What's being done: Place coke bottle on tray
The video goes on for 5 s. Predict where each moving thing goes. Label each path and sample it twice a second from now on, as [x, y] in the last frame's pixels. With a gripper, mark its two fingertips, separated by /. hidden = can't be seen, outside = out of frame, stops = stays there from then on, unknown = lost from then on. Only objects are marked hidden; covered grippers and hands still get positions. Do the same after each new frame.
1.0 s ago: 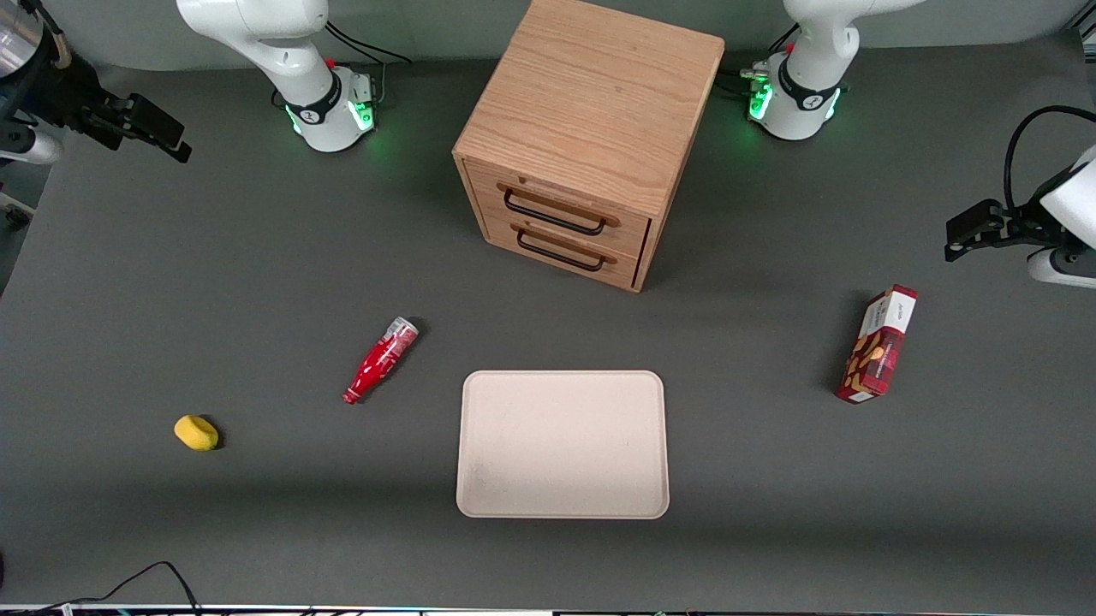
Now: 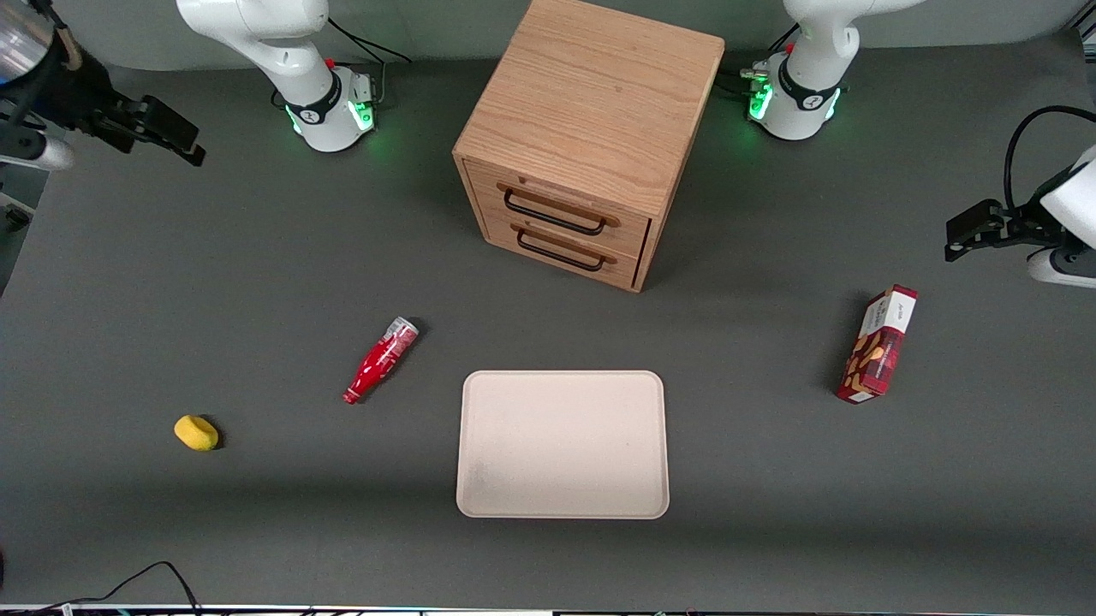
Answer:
red coke bottle: [382, 359] [382, 359] [382, 359] [382, 359] [380, 360] [371, 363] [362, 367] [372, 377] [460, 415] [474, 427] [473, 433]
gripper: [135, 148]/[199, 159] [260, 249]/[311, 276] [342, 329]/[380, 360] [367, 333]/[400, 362] [375, 338]/[404, 363] [380, 348]/[398, 363] [337, 345]/[363, 357] [369, 354]/[402, 356] [451, 399]/[478, 399] [463, 410]/[489, 410] [463, 418]/[489, 417]

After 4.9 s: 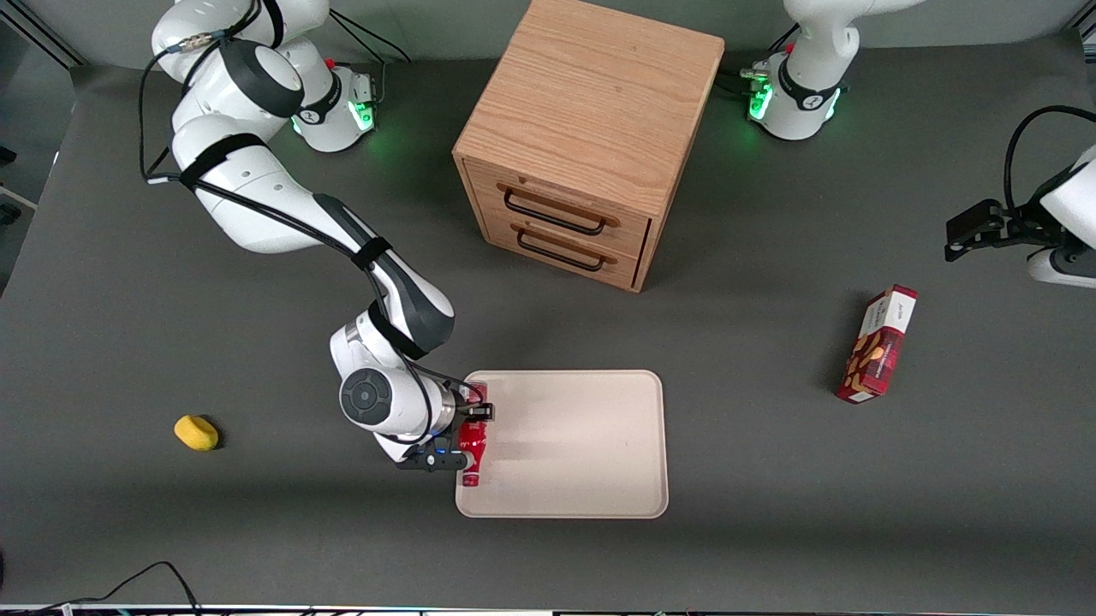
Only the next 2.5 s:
gripper: [464, 418]/[488, 417] [447, 422]/[492, 420] [448, 422]/[492, 419] [448, 422]/[493, 419] [396, 423]/[448, 421] [236, 316]/[303, 323]

